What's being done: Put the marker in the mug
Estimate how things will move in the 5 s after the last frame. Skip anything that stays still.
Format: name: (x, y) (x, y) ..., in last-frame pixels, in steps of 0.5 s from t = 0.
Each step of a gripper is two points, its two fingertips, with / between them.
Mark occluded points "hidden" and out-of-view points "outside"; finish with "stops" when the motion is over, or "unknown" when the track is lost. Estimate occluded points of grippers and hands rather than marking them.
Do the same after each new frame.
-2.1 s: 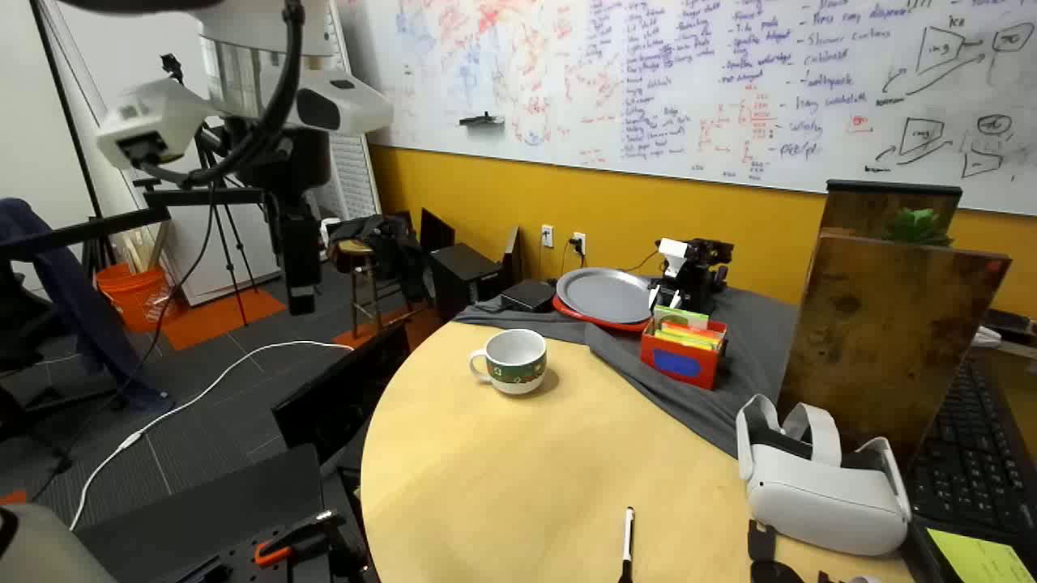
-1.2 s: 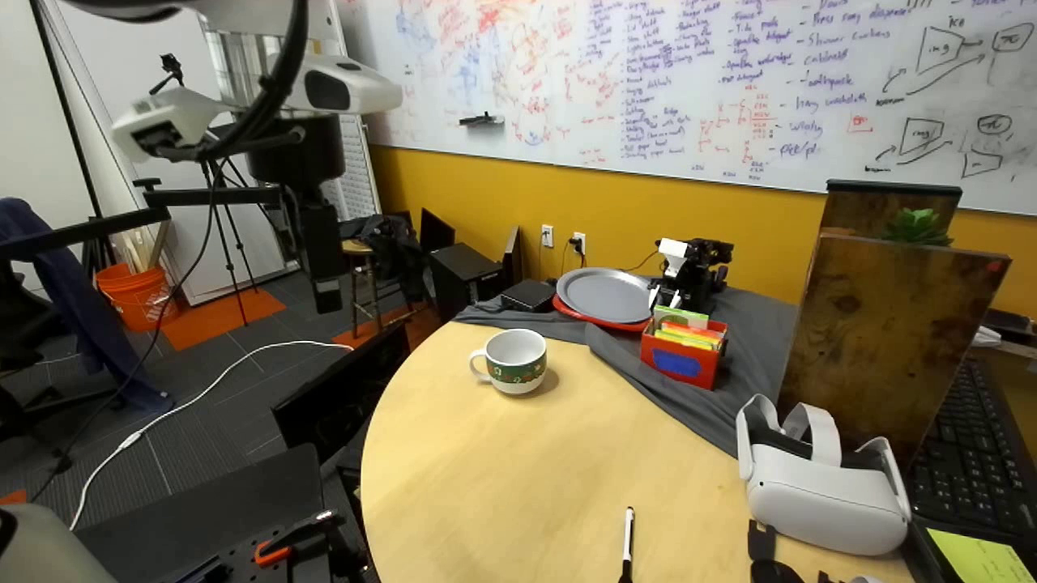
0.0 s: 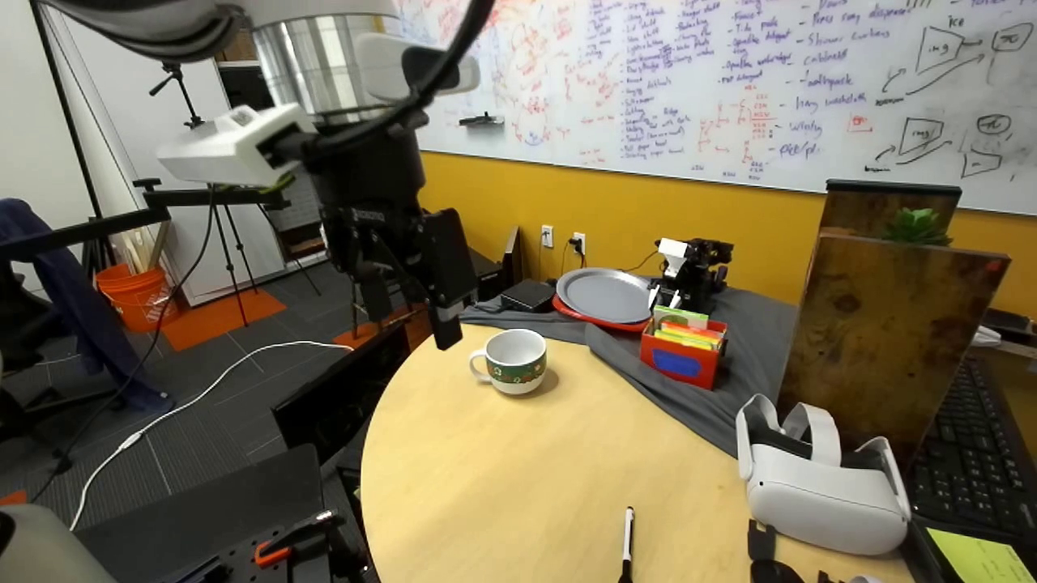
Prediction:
gripper: (454, 340)/(389, 317) (516, 371)/(439, 349) (545, 404)/(467, 379) (548, 422)/(473, 394) (558, 404)/(482, 377) (563, 429)/(485, 400) (577, 472)/(494, 442) (593, 499)/(509, 471) (605, 514)/(522, 489) (610, 528)/(530, 504) (623, 534)/(545, 511)

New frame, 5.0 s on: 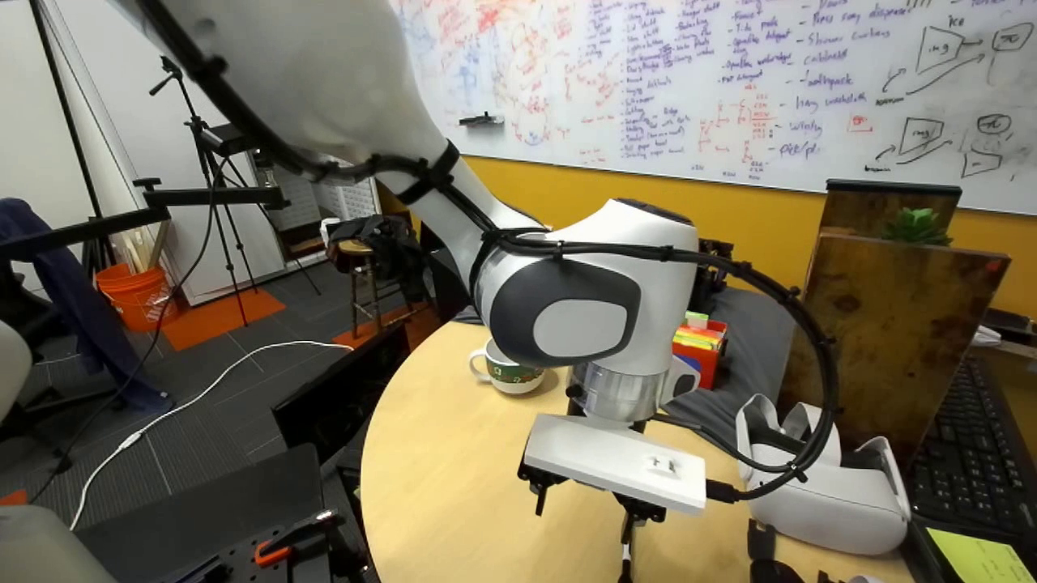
gripper: (623, 534)/(545, 511) (638, 539)/(562, 520) (639, 542)/(563, 523) (651, 550)/(573, 533) (669, 547)/(594, 536) (671, 548)/(599, 540) (663, 554)/(593, 545) (655, 557)/(597, 549) (652, 559)/(596, 551) (640, 558)/(620, 555) (631, 551)/(623, 550)

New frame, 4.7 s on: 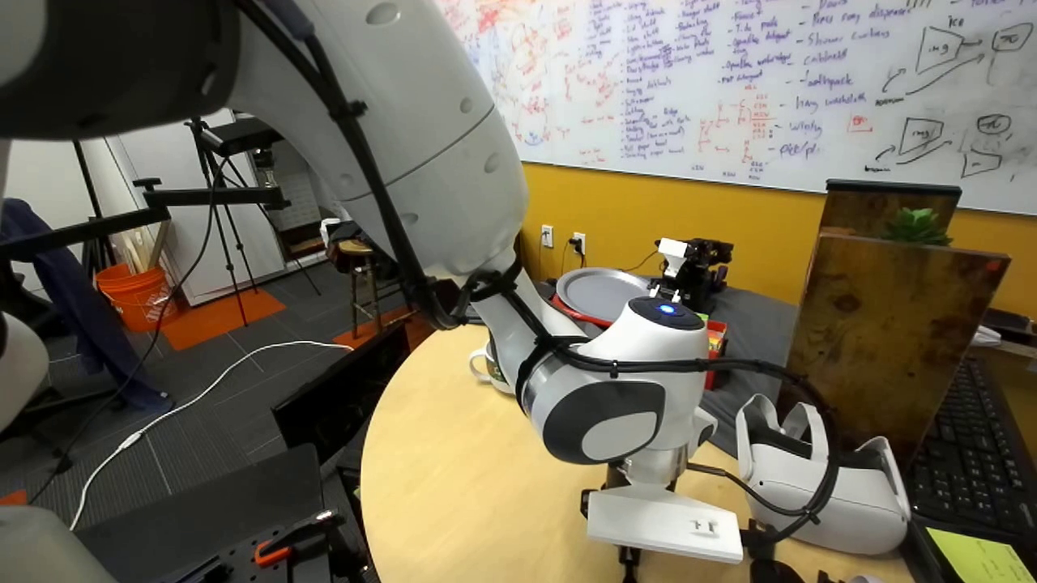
black and white marker: (630, 551) (624, 535) (611, 509) (597, 482) (590, 462) (585, 443) (578, 425) (564, 404) (562, 400) (561, 385) (559, 365)
gripper: (635, 558)/(625, 556) (628, 539)/(620, 537) (625, 510)/(617, 508) (605, 484)/(597, 482) (600, 464)/(592, 462) (598, 445)/(591, 444) (587, 430)/(580, 430) (573, 413)/(566, 414) (571, 412)/(564, 412) (573, 408)/(565, 409) (567, 383)/(560, 385)

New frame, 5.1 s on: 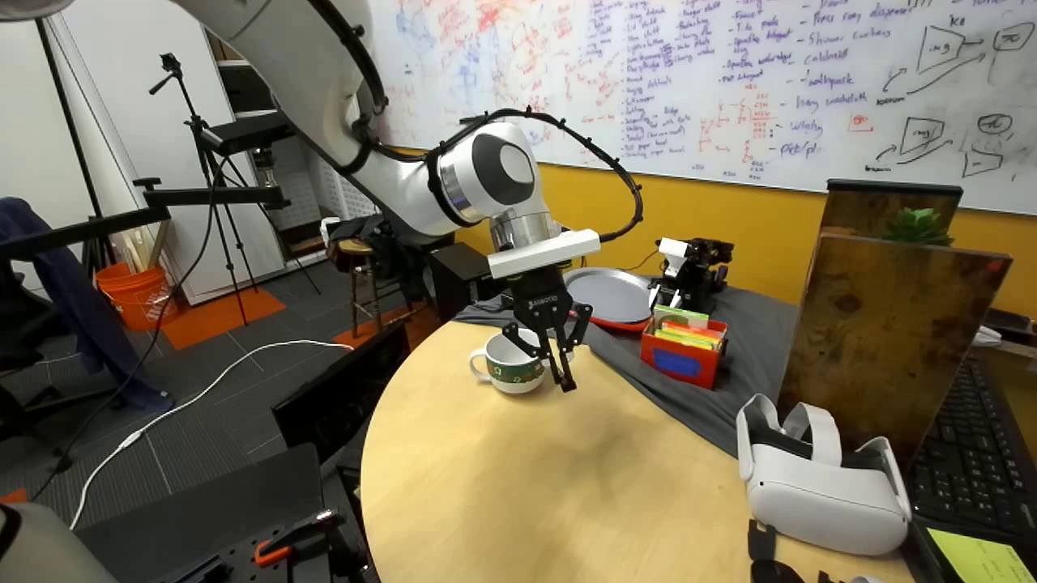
black and white marker: (559, 363) (563, 359) (563, 355) (555, 344) (544, 335) (527, 335) (534, 334) (536, 335) (529, 337) (524, 347) (523, 363)
gripper: (567, 379)/(560, 381) (570, 362)/(564, 364) (566, 357)/(561, 359) (556, 344)/(551, 346) (546, 336)/(542, 338) (526, 337)/(523, 339) (534, 333)/(531, 335) (537, 336)/(533, 338) (532, 338)/(529, 340) (526, 339)/(524, 341) (531, 335)/(520, 343)

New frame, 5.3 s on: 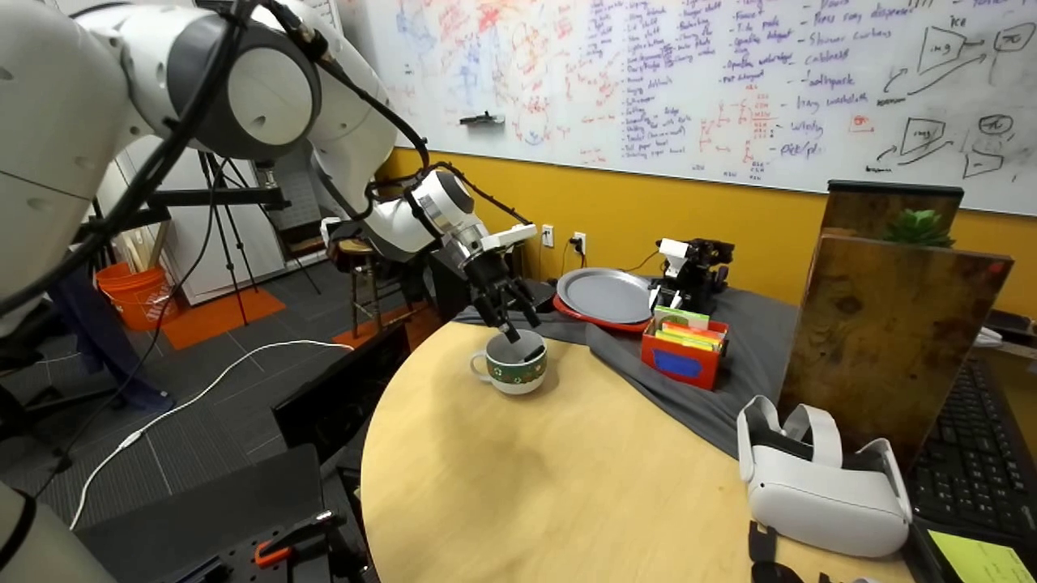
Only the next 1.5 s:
gripper: (536, 325)/(517, 339) (550, 308)/(527, 325) (568, 289)/(537, 310) (579, 285)/(542, 311)

